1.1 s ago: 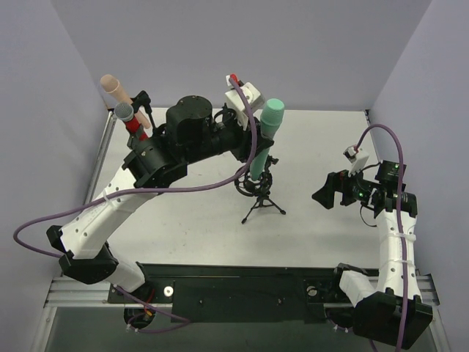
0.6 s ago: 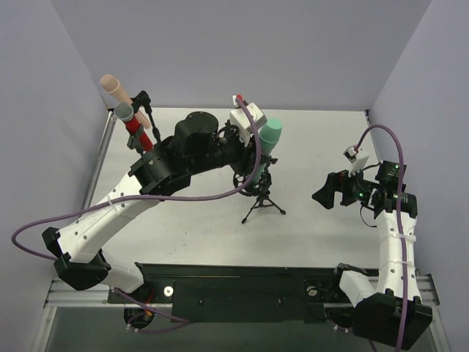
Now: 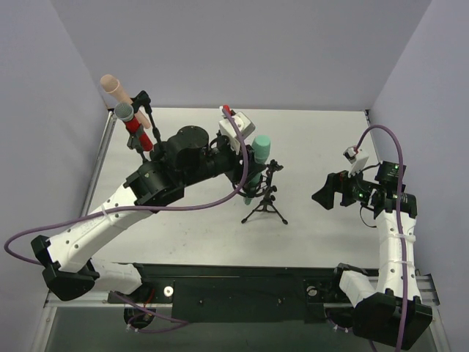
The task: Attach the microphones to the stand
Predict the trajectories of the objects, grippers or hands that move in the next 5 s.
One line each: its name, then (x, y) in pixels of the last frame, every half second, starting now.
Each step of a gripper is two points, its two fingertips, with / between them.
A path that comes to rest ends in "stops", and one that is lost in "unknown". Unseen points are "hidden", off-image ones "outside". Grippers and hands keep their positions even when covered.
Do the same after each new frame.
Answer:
mint green microphone: (256, 167) (252, 181) (251, 183) (251, 183) (251, 183) (251, 182) (251, 182) (249, 172) (208, 149) (164, 131) (165, 133)
black tripod stand with ring mount: (262, 191) (262, 191) (262, 191) (262, 191) (262, 191) (261, 191) (261, 190) (258, 184) (227, 165) (195, 149) (195, 150)
robot's left gripper: (254, 153)/(266, 165) (235, 153)/(253, 173) (200, 189)/(218, 203) (190, 185)/(210, 202) (183, 192)/(203, 209) (195, 196)/(211, 214) (193, 195)/(209, 213) (190, 194)/(208, 212) (158, 190)/(181, 203) (148, 190)/(173, 201) (148, 190)/(173, 201)
robot's right gripper: (313, 196)/(333, 188) (313, 196)/(334, 188) (312, 198)/(332, 189) (298, 214)/(303, 191) (291, 202)/(285, 179) (287, 210)/(296, 189) (265, 182)/(275, 164) (261, 171)/(261, 169) (218, 146)/(219, 144) (187, 138)/(188, 136) (191, 140)/(192, 138)

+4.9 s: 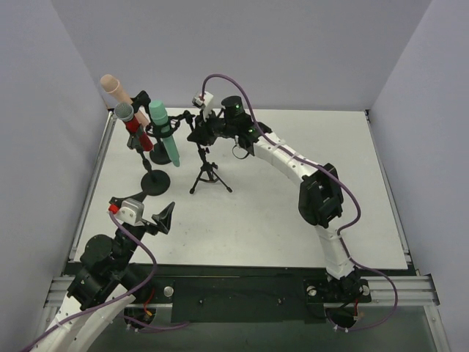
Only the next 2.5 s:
mint green microphone: (164, 131) (171, 142) (176, 146) (179, 149) stops
black tripod stand with ring mount: (195, 149) (197, 157) (199, 159) stops
robot's left gripper: (148, 190)/(173, 201) (149, 191)/(174, 202) (151, 191)/(175, 203) (164, 193)/(187, 206) (173, 189)/(195, 203) (167, 192)/(190, 205)
robot's right gripper: (189, 138)/(190, 137) (199, 160)/(202, 155) (210, 168)/(219, 156) (255, 170)/(270, 155) (317, 175)/(343, 176) (322, 180)/(347, 185)

